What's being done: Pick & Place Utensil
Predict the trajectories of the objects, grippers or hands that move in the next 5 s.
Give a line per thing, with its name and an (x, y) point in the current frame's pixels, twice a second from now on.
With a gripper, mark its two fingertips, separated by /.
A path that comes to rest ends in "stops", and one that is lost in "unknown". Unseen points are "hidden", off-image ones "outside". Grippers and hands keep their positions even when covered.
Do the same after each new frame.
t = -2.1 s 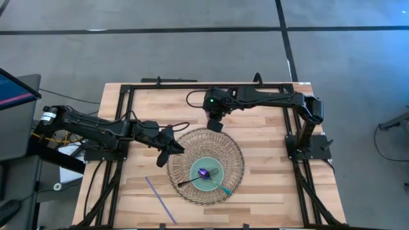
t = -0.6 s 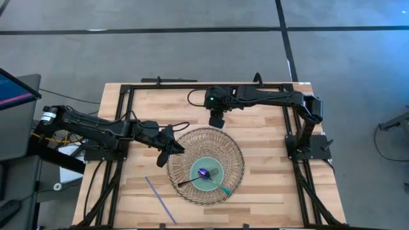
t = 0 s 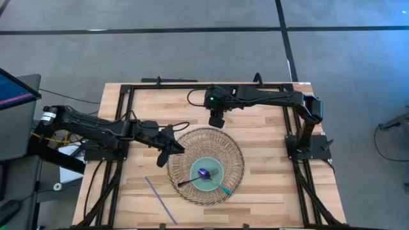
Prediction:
robot's right gripper: (210, 111)/(212, 105) (214, 108)/(216, 102) (213, 112)/(215, 106) (215, 111)/(215, 110) (218, 124)/(218, 123) (219, 149)/(219, 148) (217, 148)/(218, 146) (217, 150)/(217, 147) (217, 147)/(217, 147) (217, 145)/(217, 143) (217, 144)/(217, 141)

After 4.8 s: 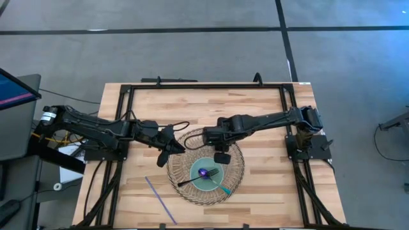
lavender straw: (160, 200) (160, 200) (160, 200) (160, 200) (160, 200) (160, 200) (160, 200) (160, 200) (166, 203) (171, 206) (190, 171)
robot's left gripper: (185, 150)/(185, 152) (185, 151)/(184, 153) (181, 173)/(180, 175) (174, 194)/(172, 196) (160, 203)/(159, 205) (162, 201)/(161, 204) (159, 197)/(158, 200) (161, 199)/(159, 204) (161, 201)/(161, 202) (170, 206)/(170, 206) (187, 174)/(187, 174)
robot's right gripper: (217, 146)/(217, 142) (217, 141)/(217, 138) (226, 148)/(226, 144) (230, 152)/(230, 149) stops

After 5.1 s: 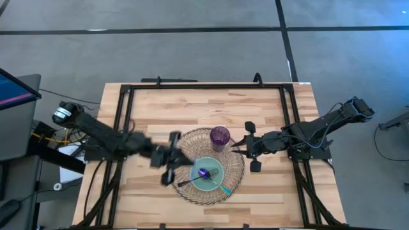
lavender straw: (194, 164) (213, 129) (216, 131) (217, 135) stops
robot's left gripper: (194, 165)/(194, 165) (213, 129)/(213, 129) (217, 130)/(216, 131) (217, 128)/(217, 132) (206, 121)/(205, 126) (186, 124)/(185, 128) (157, 128)/(156, 132) (153, 134)/(152, 138) (150, 132)/(149, 136) (157, 137)/(155, 141) (160, 134)/(159, 138)
robot's right gripper: (232, 152)/(231, 148) (234, 151)/(233, 147) (233, 145)/(233, 142) (231, 140)/(232, 136) (231, 139)/(232, 135) (231, 138)/(231, 135) (227, 129)/(228, 125) (242, 128)/(243, 124) (254, 129)/(254, 126) (258, 129)/(258, 126) (260, 131)/(260, 127)

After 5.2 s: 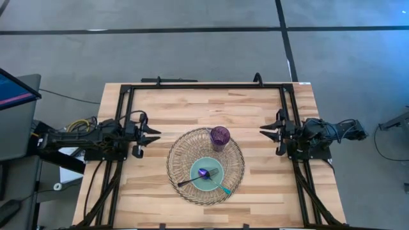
robot's left gripper: (161, 133)/(160, 137) (164, 136)/(164, 140) (167, 139)/(167, 142) (168, 140)/(168, 144) (168, 140)/(168, 144) (169, 137)/(168, 141) (168, 138)/(168, 141) (161, 134)/(161, 137) (161, 137)/(160, 140) (163, 131)/(163, 134) (162, 131)/(163, 134)

